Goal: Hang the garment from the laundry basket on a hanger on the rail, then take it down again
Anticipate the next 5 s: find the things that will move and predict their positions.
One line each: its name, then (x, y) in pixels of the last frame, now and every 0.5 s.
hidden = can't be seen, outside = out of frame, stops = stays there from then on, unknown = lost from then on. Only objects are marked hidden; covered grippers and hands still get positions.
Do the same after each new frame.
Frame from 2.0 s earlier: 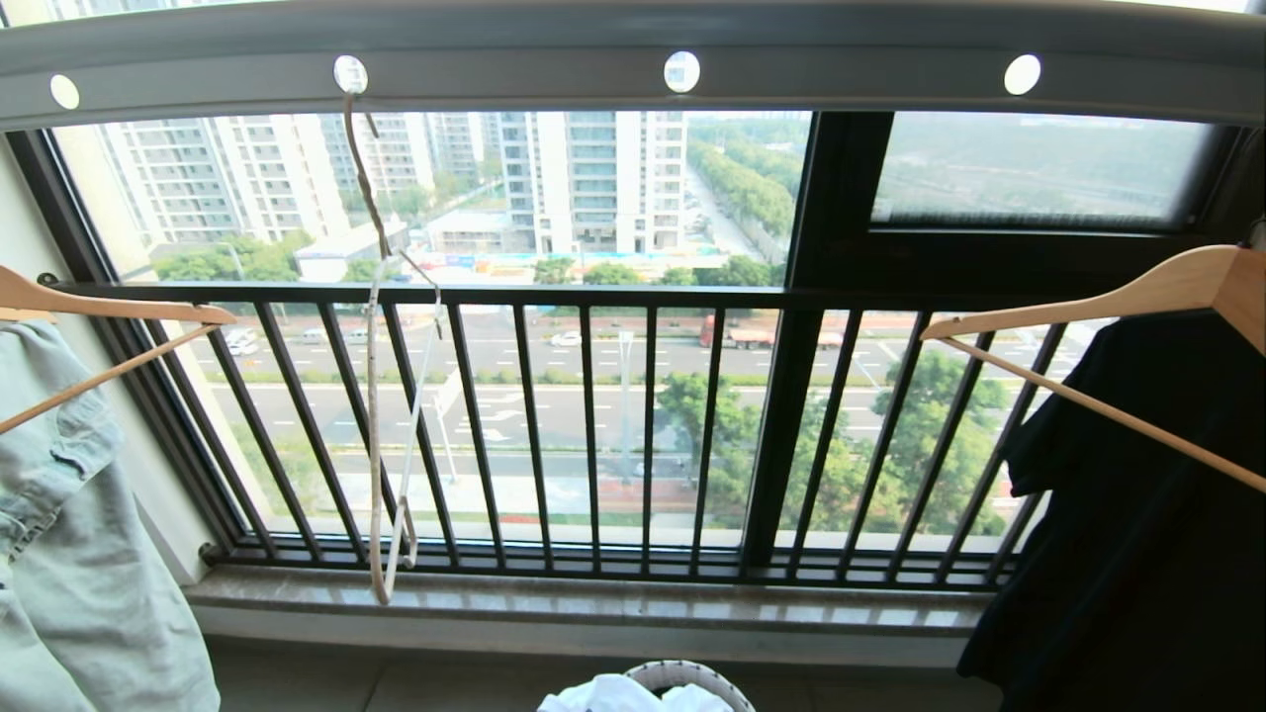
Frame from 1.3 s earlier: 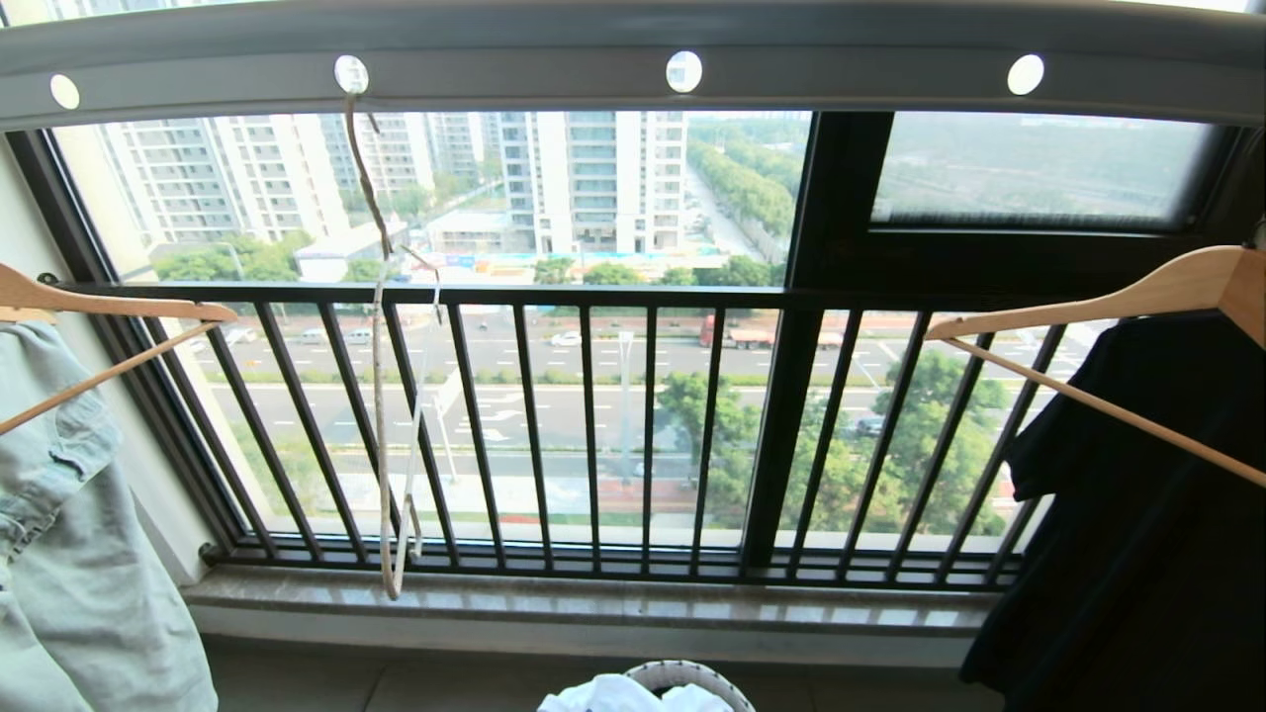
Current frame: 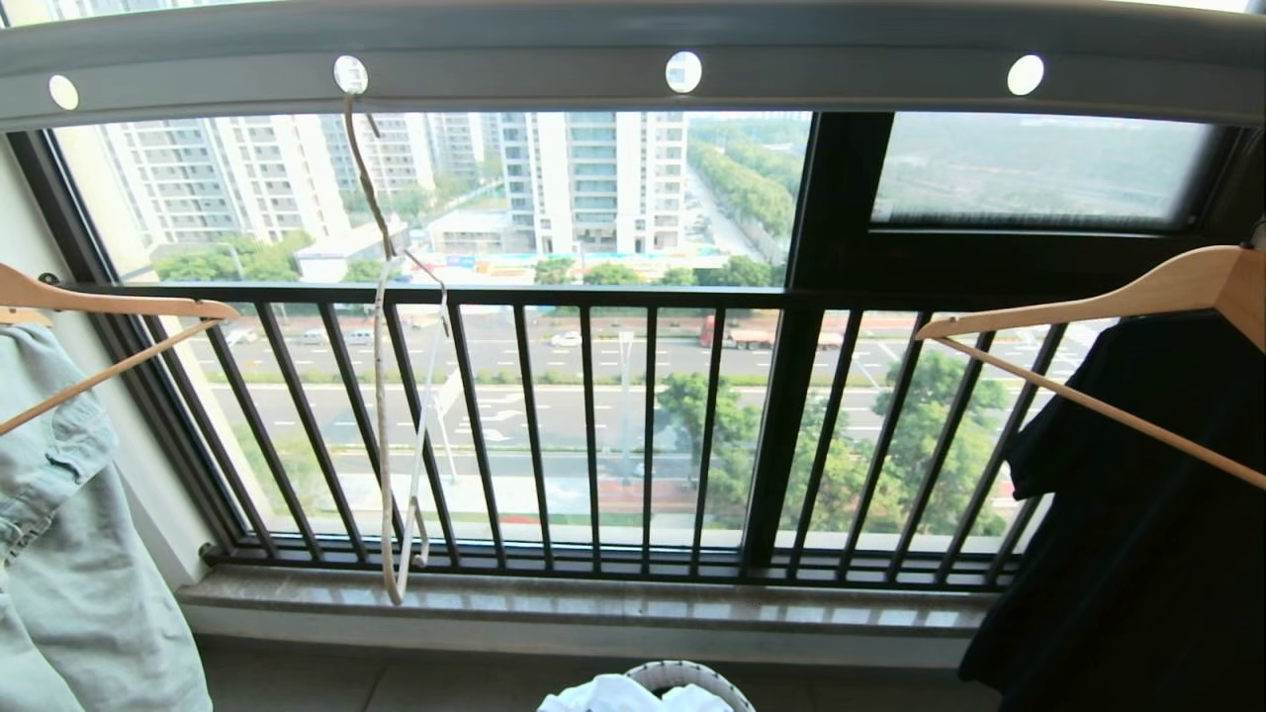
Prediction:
robot's left gripper: outside outside outside (77, 445) (200, 370) (324, 332) (342, 319) (393, 332) (404, 343) (405, 359) (408, 370)

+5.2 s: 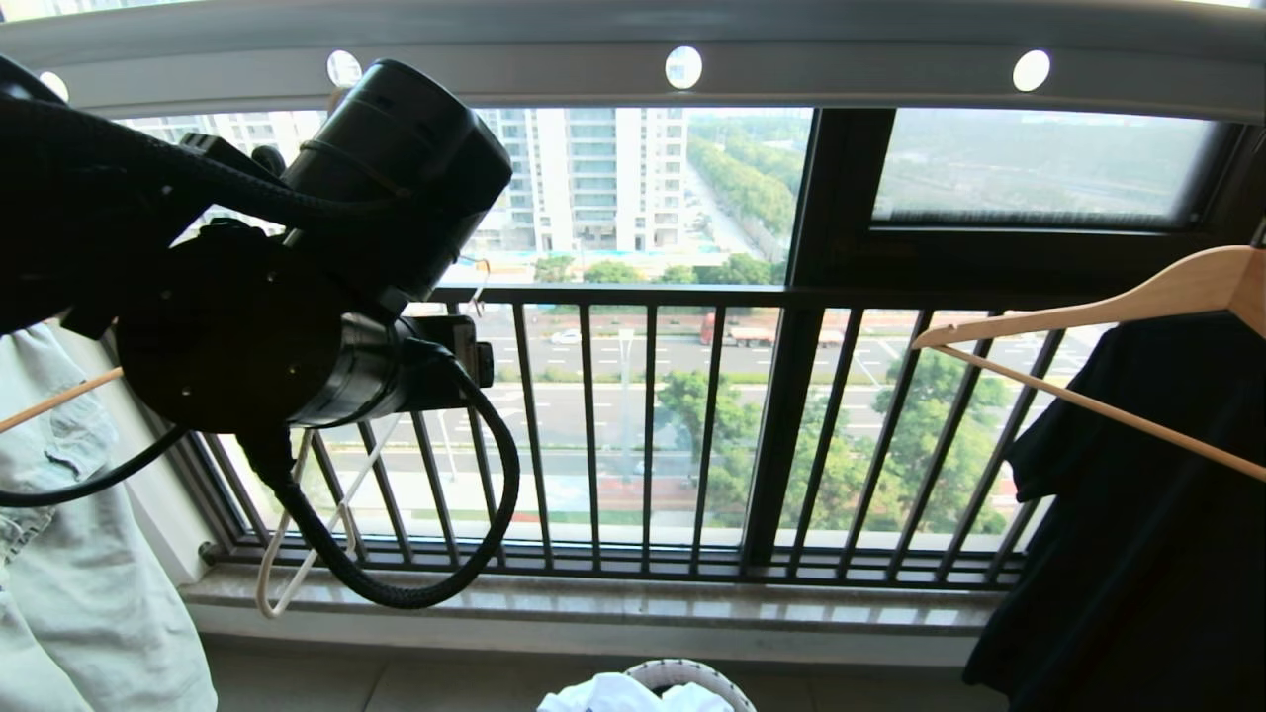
cream wire hanger: (380, 352) (433, 318) (422, 301) (356, 291) (274, 271) (203, 287) (269, 400) (396, 504) (483, 544) (514, 562) (524, 575)
robot's left gripper: (408, 371) (409, 371) (406, 369) (375, 349) (286, 321) (194, 311) (212, 470) (343, 612) (409, 592) (450, 583) (460, 601)

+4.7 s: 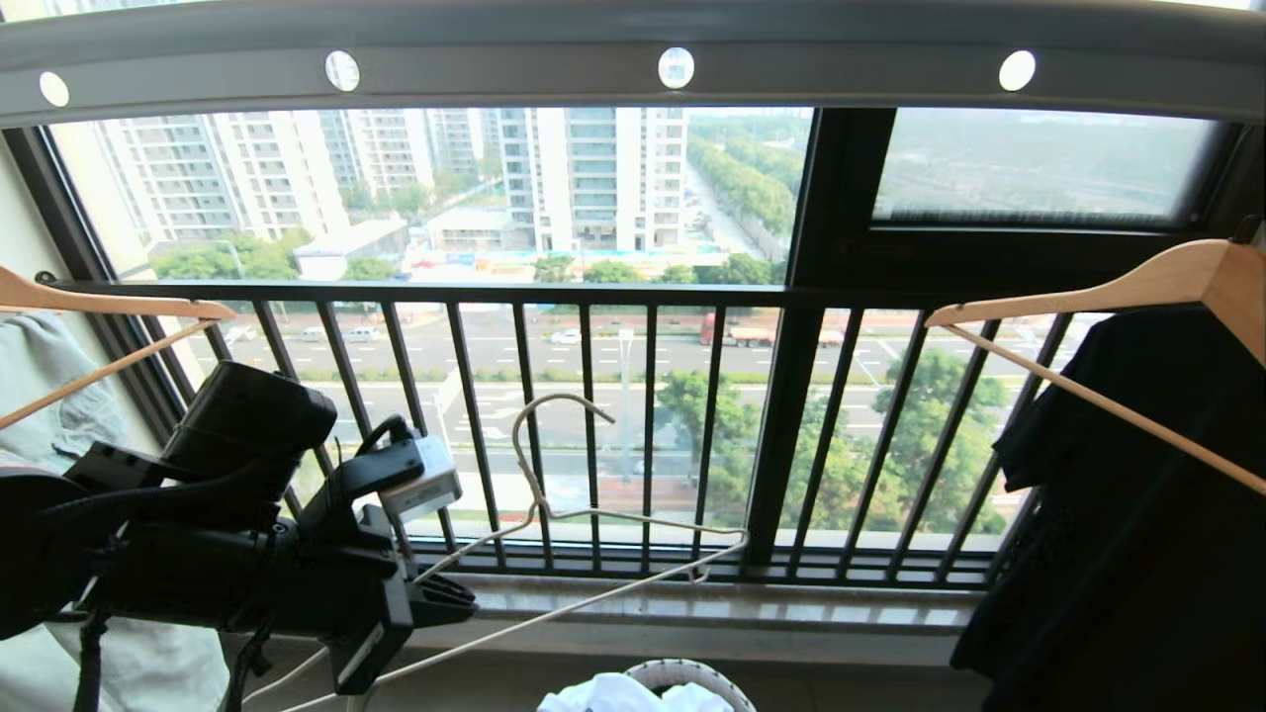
cream wire hanger: (518, 572) (529, 577) (533, 579) (536, 579) (536, 579) (536, 579) (539, 581) (541, 585) stops
white printed T-shirt: (633, 704) (633, 704) (633, 703) (633, 700) (633, 695) (633, 691) (633, 683) (633, 671) (633, 656) (632, 636) (631, 620)
robot's left gripper: (454, 596) (463, 601) (467, 604) (467, 603) (467, 605) (467, 605) (468, 606) stops

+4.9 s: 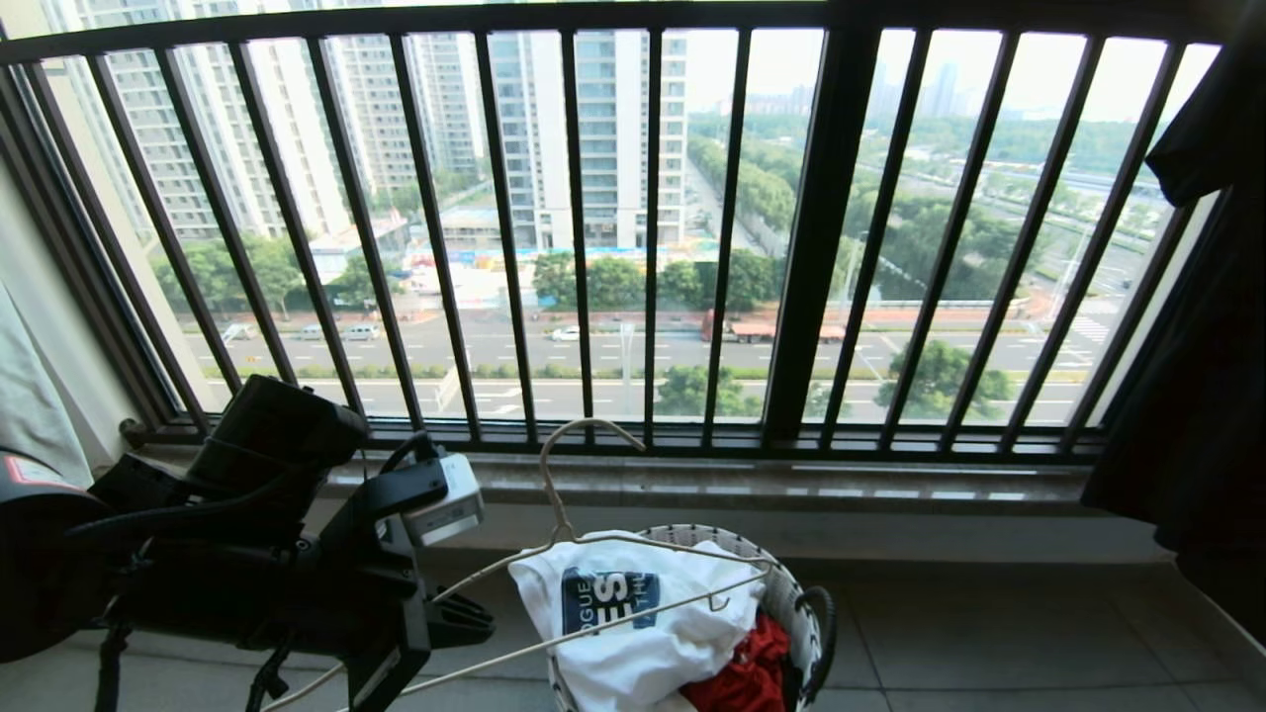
cream wire hanger: (544, 589) (544, 589) (544, 589) (546, 591) (549, 587) (547, 577) (540, 564) (537, 553) (536, 545) (536, 541) (535, 523)
white printed T-shirt: (631, 621) (631, 618) (631, 617) (631, 617) (631, 617) (631, 611) (631, 602) (630, 589) (629, 578) (629, 568) (629, 560)
robot's left gripper: (471, 614) (472, 614) (472, 614) (472, 615) (479, 605) (476, 603) (472, 593) stops

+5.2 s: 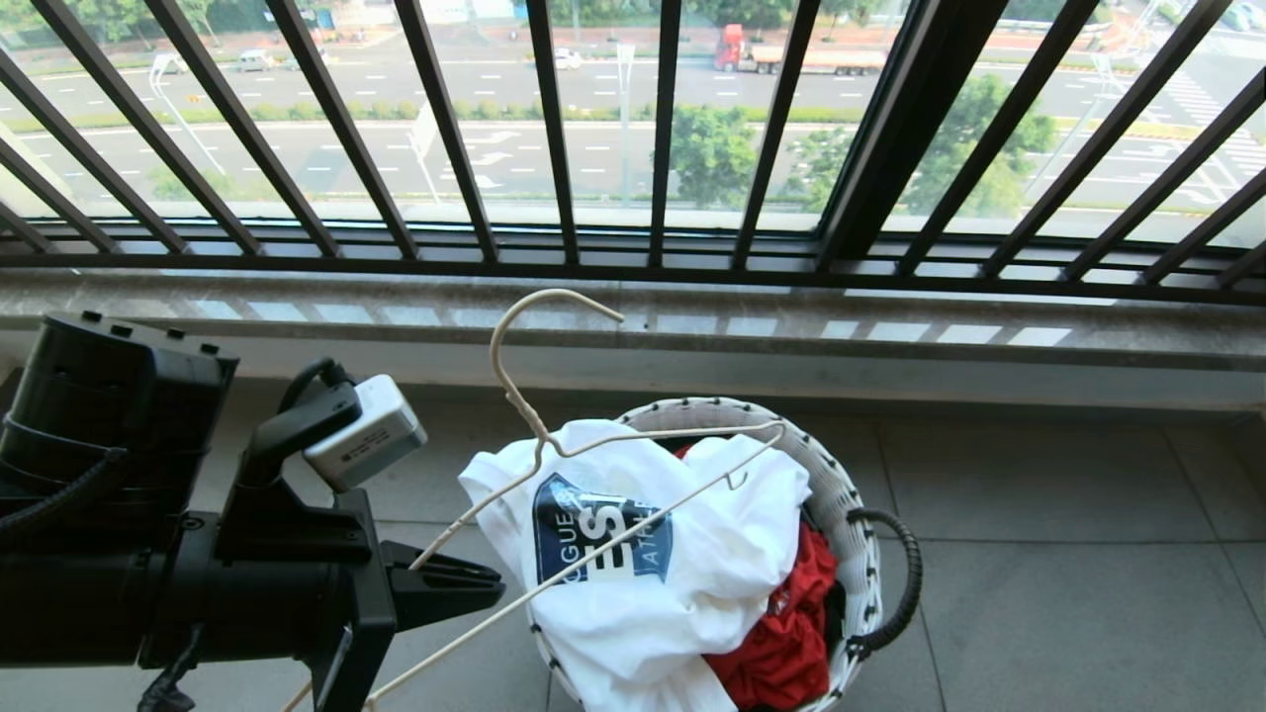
cream wire hanger: (534, 508) (536, 507) (533, 489) (507, 456) (508, 449) (473, 406) (448, 355) (427, 319) (415, 305) (405, 293) (405, 295)
robot's left gripper: (470, 586) (471, 598) (475, 584) (481, 524) (483, 518) (451, 491) (443, 430) (426, 374) (413, 363) (400, 353) (399, 354)
robot's right gripper: outside outside outside outside outside outside (1157, 443) (775, 368) (665, 505) (635, 560) (644, 537)

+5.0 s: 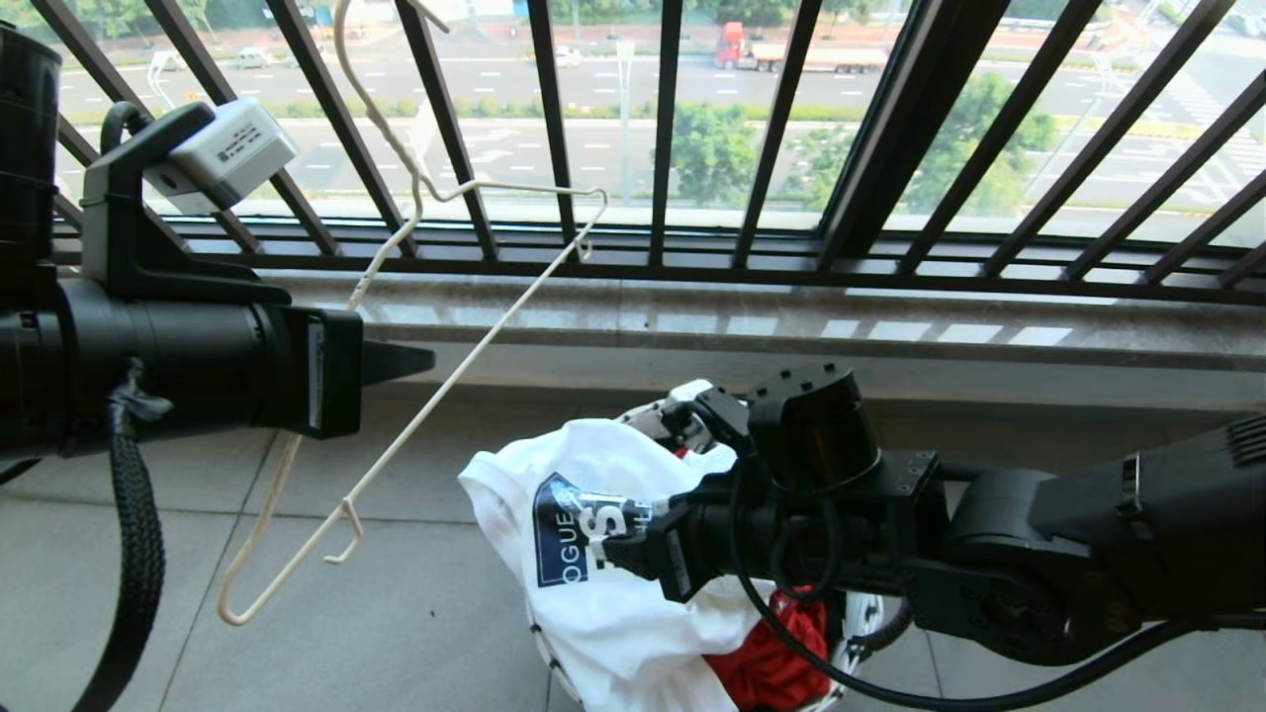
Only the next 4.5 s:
white printed T-shirt: (629, 558) (629, 558) (629, 558) (630, 558) (639, 560) (669, 559) (721, 568) (740, 588) (731, 601) (720, 613)
robot's right gripper: (644, 537) (644, 531) (653, 548) (659, 550) (695, 557) (805, 530) (891, 539) (918, 600) outside outside

